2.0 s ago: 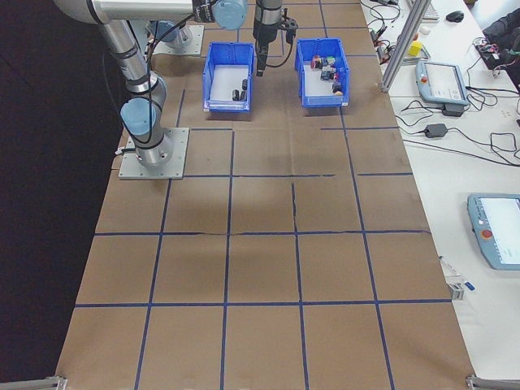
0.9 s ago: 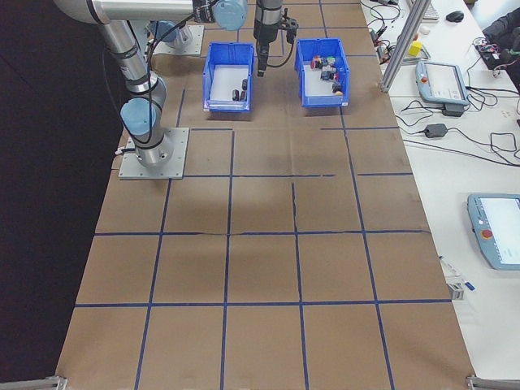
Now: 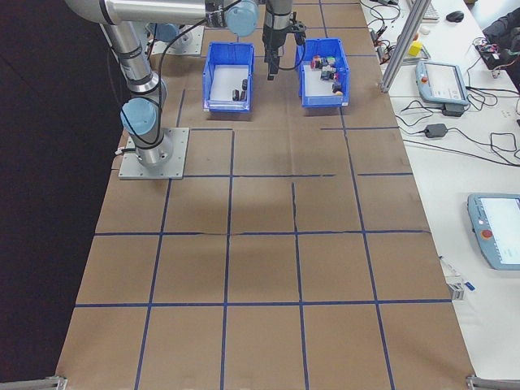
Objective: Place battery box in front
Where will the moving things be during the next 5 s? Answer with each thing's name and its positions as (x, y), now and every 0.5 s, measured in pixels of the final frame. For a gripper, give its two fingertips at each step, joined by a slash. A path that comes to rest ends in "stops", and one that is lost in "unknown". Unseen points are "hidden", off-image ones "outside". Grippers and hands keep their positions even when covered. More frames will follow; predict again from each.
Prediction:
blue bin with dark batteries: (228, 77) (228, 77) (228, 77) (228, 77) (228, 77) (228, 77) (228, 77) (229, 78) (231, 76) (242, 62) (254, 48)
blue bin with colored push buttons: (323, 73) (323, 73) (323, 73) (323, 73) (323, 73) (323, 73) (323, 73) (323, 73) (324, 76) (328, 93) (331, 111)
robot's left gripper: outside outside (198, 11)/(218, 13) (194, 29)/(214, 31) (201, 41)/(220, 42) (200, 51)/(219, 52) (200, 59)/(219, 60) (202, 67)/(216, 68) (210, 70)/(212, 70) (211, 67)/(211, 67) (223, 45)/(223, 45)
robot's right gripper: (267, 63)/(270, 80) (277, 64)/(289, 78) (290, 54)/(310, 63) (291, 42)/(312, 46) (289, 44)/(309, 47) (290, 56)/(309, 58) (293, 64)/(304, 65) (298, 64)/(300, 64) (303, 62)/(305, 62) (313, 76)/(315, 76) (313, 98)/(315, 98)

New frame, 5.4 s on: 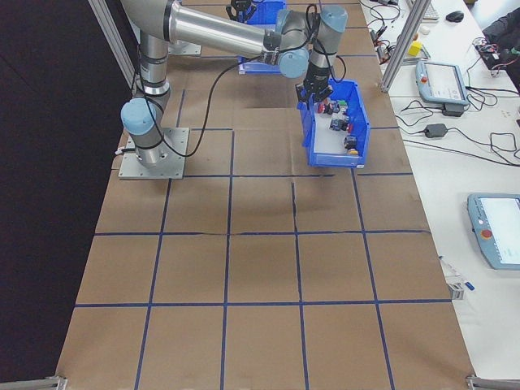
blue bin with dark batteries: (263, 37) (295, 53) (326, 69) (326, 75) (325, 80) stops
blue bin with colored push buttons: (334, 124) (316, 134) (298, 144) (292, 143) (286, 142) (272, 136) (263, 119) (254, 101) (248, 91) (245, 90) (243, 89)
robot's left gripper: (244, 29)/(244, 29) (281, 35)/(281, 35) (303, 61)/(303, 61) (306, 69)/(306, 69) (303, 67)/(312, 66) (295, 52)/(315, 52) (283, 7)/(299, 15) outside outside stops
robot's right gripper: (307, 110)/(309, 110) (289, 121)/(291, 121) (271, 126)/(273, 126) (268, 129)/(270, 129) (259, 126)/(262, 126) (247, 120)/(249, 121) (237, 107)/(239, 107) (232, 88)/(234, 88) (227, 78)/(230, 78) (224, 80)/(227, 80) (219, 77)/(226, 77)

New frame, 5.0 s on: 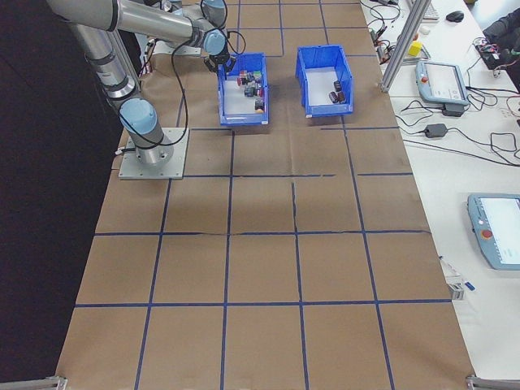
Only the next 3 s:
robot's right gripper: (220, 77)/(225, 77) (216, 71)/(236, 70) (231, 63)/(252, 64) (252, 73)/(271, 81) (267, 75)/(276, 89) (272, 64)/(271, 80) (274, 62)/(272, 79)

